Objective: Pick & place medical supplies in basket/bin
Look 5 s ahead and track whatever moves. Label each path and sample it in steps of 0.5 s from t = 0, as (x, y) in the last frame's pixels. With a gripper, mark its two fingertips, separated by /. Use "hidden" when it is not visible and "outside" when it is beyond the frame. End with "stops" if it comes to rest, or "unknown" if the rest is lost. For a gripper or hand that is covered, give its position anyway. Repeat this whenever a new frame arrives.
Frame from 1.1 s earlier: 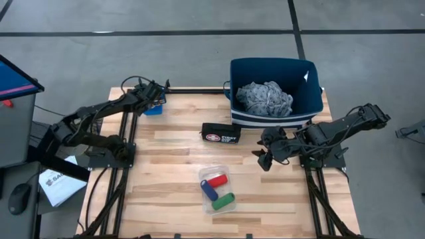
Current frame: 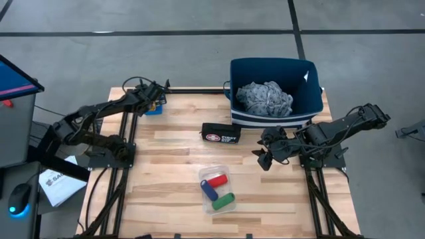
robot's left gripper: (143, 100)/(154, 98) (160, 98)/(168, 101) (191, 133)/(191, 139) (187, 141)/(187, 145) (168, 145)/(168, 146) stops
robot's right gripper: (252, 151)/(257, 143) (252, 150)/(257, 142) (252, 152)/(257, 144) (252, 168)/(255, 158) (250, 165)/(254, 157) (248, 161)/(253, 154) (248, 157)/(252, 151) (248, 158)/(252, 151) (236, 158)/(240, 149) (222, 153)/(221, 141) (244, 152)/(241, 140)

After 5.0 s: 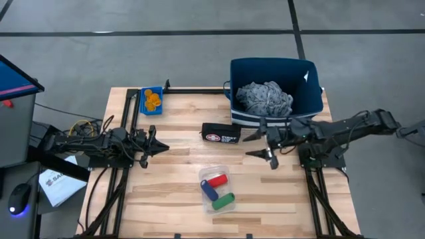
robot's right gripper: (244, 152)/(241, 140) (259, 148)/(257, 137) (265, 146)/(264, 136) (268, 147)/(267, 137) stops

